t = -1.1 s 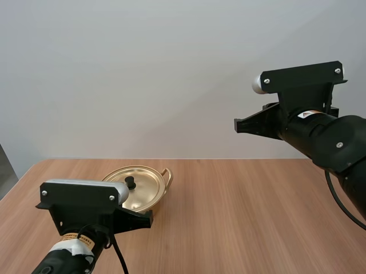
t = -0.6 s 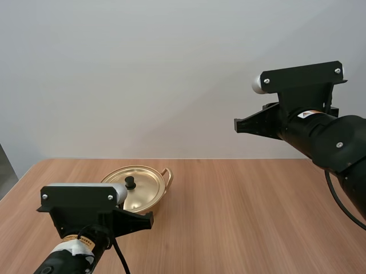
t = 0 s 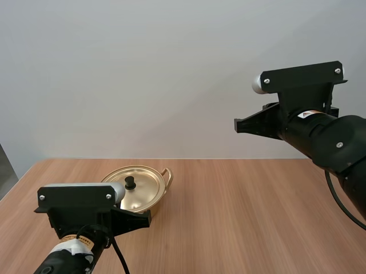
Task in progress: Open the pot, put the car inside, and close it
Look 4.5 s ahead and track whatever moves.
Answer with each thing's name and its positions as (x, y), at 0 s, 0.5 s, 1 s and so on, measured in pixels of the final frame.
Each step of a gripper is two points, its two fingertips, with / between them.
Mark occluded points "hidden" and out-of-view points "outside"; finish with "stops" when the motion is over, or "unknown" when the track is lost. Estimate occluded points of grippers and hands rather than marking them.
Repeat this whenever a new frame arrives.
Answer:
robot's right gripper: (267, 109)/(267, 109) (267, 109)/(267, 109) (268, 145)/(268, 145) (259, 173)/(259, 173) (260, 178)/(260, 178) (259, 202)/(259, 202) (259, 202)/(259, 202) (259, 202)/(259, 202) (259, 202)/(259, 202) (263, 187)/(263, 187)

